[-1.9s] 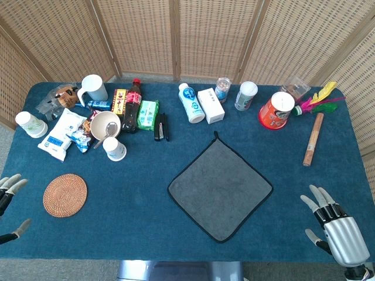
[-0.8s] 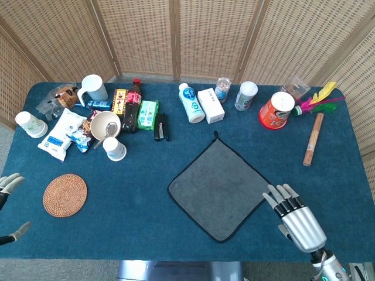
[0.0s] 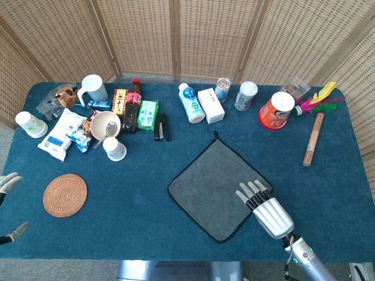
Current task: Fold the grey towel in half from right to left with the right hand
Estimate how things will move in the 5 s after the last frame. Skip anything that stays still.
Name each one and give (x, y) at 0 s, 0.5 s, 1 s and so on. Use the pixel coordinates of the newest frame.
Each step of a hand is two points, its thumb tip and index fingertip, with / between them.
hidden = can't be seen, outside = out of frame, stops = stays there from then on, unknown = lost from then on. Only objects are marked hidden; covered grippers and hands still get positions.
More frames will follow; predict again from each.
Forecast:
right hand: (258, 214)/(236, 191) (253, 212)/(233, 191) (249, 211)/(229, 192) (245, 210)/(226, 192) (241, 207)/(224, 190) (237, 205)/(228, 196) (236, 204)/(232, 202) (236, 204)/(233, 203) (236, 203)/(233, 202) (232, 201)/(229, 200) (228, 195)/(224, 194)

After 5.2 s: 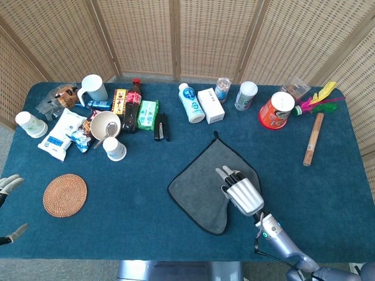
grey and blue towel: (214, 186) (213, 184) (210, 181) (207, 179) (206, 177) stops
right hand: (226, 192)/(223, 190) (221, 187)/(217, 185) (213, 182)/(209, 180) (206, 176)/(203, 174) (204, 169)/(200, 167) (202, 166)/(198, 163) (198, 163)/(195, 160) (200, 159)/(197, 156) (200, 158)/(197, 154) (203, 169)/(197, 133) (207, 176)/(199, 140)

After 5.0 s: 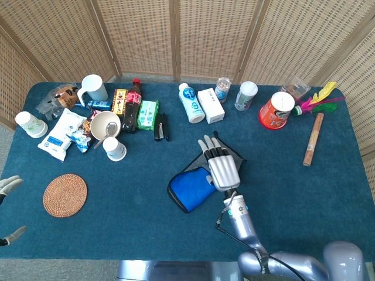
left hand: (26, 227)/(23, 180) (30, 227)/(28, 181) (31, 228)/(30, 181) (31, 228)/(30, 182) (32, 229)/(31, 183) (33, 229)/(32, 183) (32, 229)/(32, 183) (32, 229)/(32, 183) (32, 229)/(31, 182) (31, 229)/(29, 182) (29, 228)/(27, 181)
right hand: (207, 176)/(199, 140) (218, 183)/(202, 151) (219, 183)/(201, 157) (221, 180)/(204, 161) (225, 176)/(211, 160) (224, 174)/(214, 163) (223, 172)/(218, 168) (223, 172)/(220, 171) (220, 171)/(217, 169) (215, 166)/(212, 164) (210, 160)/(207, 158)

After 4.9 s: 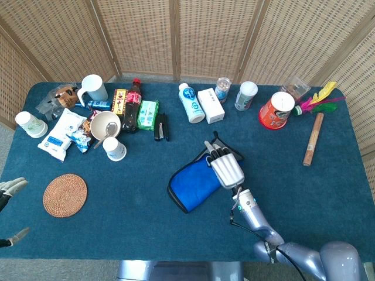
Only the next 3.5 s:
left hand: (29, 228)/(28, 181) (28, 227)/(26, 180) (28, 227)/(25, 180) (26, 227)/(24, 180) (27, 228)/(25, 181) (28, 228)/(26, 181) (23, 227)/(18, 179) (15, 225)/(4, 177)
right hand: (210, 162)/(207, 159) (209, 155)/(206, 152) (210, 150)/(207, 146) (210, 148)/(208, 127) (224, 141)/(219, 118) (226, 150)/(216, 123) (243, 171)/(238, 135) (264, 183)/(271, 142)

